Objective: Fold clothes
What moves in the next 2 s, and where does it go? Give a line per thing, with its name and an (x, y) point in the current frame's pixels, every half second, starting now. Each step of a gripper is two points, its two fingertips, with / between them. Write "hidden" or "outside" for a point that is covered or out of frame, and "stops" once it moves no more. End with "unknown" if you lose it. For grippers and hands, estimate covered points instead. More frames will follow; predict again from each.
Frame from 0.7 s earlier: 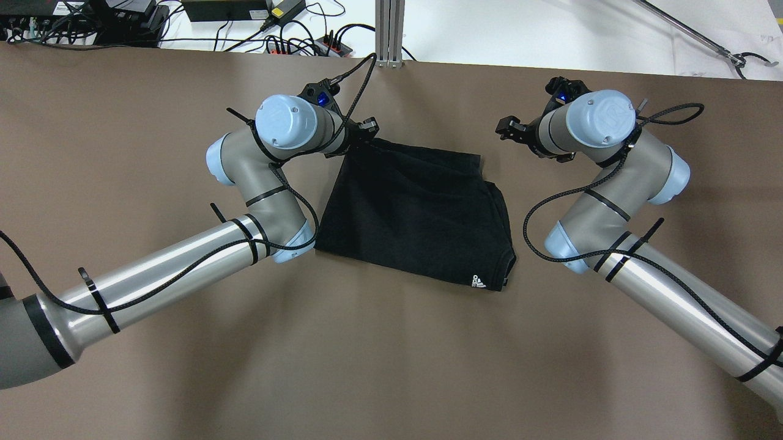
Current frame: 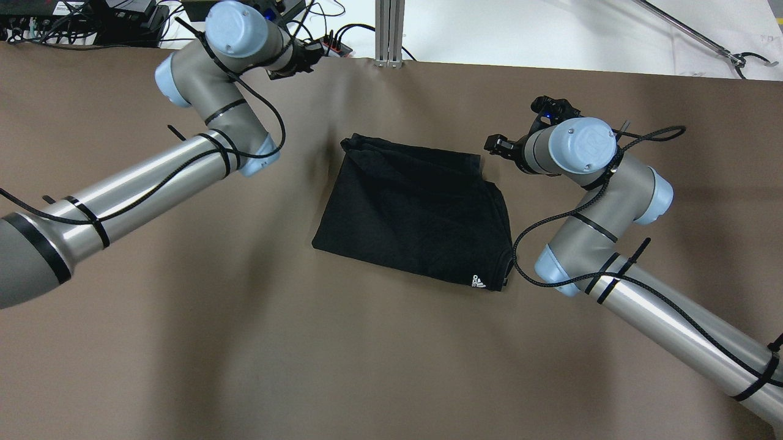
robot's left gripper: (307, 67)/(307, 67) (193, 34)/(194, 34) (46, 44)/(51, 46) outside outside
robot's right gripper: (494, 152)/(530, 167) (527, 132)/(565, 144) (611, 104)/(655, 104) (713, 106)/(762, 92) outside

